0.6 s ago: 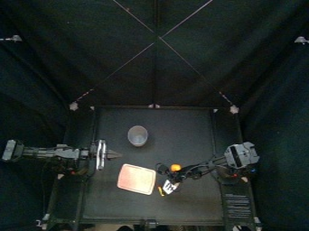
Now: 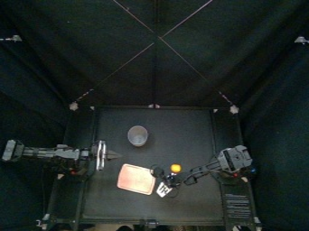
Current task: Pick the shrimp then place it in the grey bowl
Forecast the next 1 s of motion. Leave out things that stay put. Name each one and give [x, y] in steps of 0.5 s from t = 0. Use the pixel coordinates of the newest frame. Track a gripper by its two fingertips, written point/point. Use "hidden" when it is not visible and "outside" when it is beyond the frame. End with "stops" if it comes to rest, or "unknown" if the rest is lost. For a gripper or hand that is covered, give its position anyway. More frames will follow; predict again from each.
right gripper: [164, 184]/[170, 176] [160, 190]/[167, 182] [158, 192]/[165, 184]

